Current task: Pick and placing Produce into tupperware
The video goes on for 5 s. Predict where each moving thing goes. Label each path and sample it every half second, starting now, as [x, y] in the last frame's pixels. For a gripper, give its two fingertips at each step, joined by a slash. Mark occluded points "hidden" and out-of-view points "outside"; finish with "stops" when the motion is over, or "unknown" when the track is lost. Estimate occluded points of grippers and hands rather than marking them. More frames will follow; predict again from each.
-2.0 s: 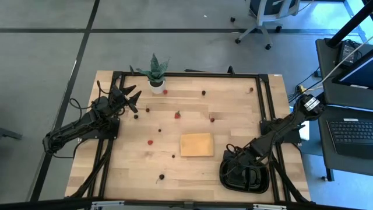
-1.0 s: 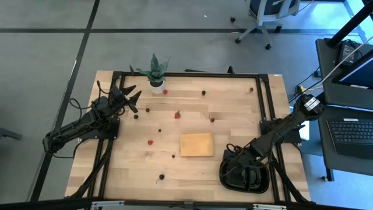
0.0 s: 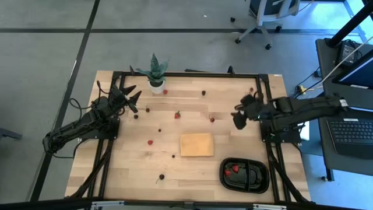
robot's right gripper: [231, 114]/[237, 109] [235, 98]/[242, 94] [245, 94]/[253, 92] [242, 90]/[250, 88] [240, 80]/[248, 82] [243, 79]/[250, 83] [246, 84]/[253, 88] [248, 88]/[254, 92] stops

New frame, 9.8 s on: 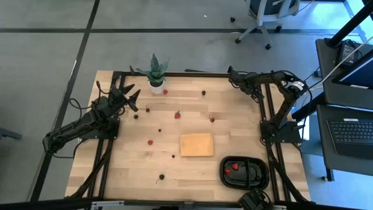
robot's right gripper: [251, 89]/[256, 94] [252, 90]/[255, 94] [253, 91]/[256, 94] [253, 93]/[254, 94] [246, 88]/[248, 89] [242, 88]/[244, 88] [236, 91]/[238, 90] [228, 94]/[229, 94] [218, 109]/[219, 108] [222, 146]/[223, 145] [230, 163]/[231, 162]

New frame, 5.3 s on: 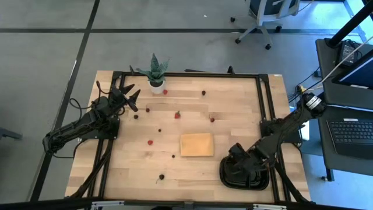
robot's right gripper: [234, 170]/[236, 169] [238, 168]/[239, 167] [237, 168]/[242, 166] [232, 154]/[238, 151] [221, 122]/[227, 118] [211, 116]/[216, 112] [213, 120]/[218, 116] [212, 118]/[217, 114] [211, 119]/[216, 115] [210, 121]/[215, 117] [211, 120]/[213, 118]

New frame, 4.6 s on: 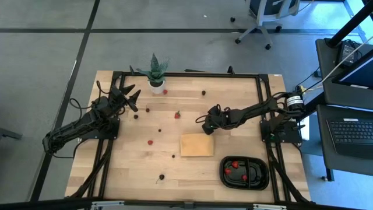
robot's right gripper: [210, 121]/[215, 117] [212, 121]/[213, 119] [226, 144]/[228, 141] [234, 171]/[236, 168] [231, 172]/[233, 169] [232, 172]/[234, 169] [233, 175]/[238, 170] [226, 138]/[233, 133] [204, 100]/[210, 95] [201, 90]/[207, 87] [202, 95]/[207, 92]

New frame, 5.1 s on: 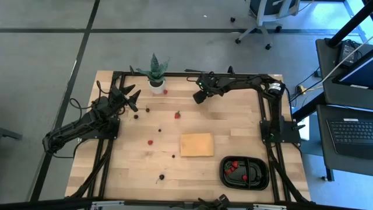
robot's right gripper: [201, 95]/[207, 91] [201, 94]/[206, 92] [203, 95]/[206, 93] [218, 107]/[221, 105] [248, 140]/[251, 138] [249, 162]/[252, 161] [254, 169]/[257, 168] [252, 171]/[256, 169] [252, 171]/[256, 169] [251, 171]/[256, 169] [254, 177]/[262, 174]

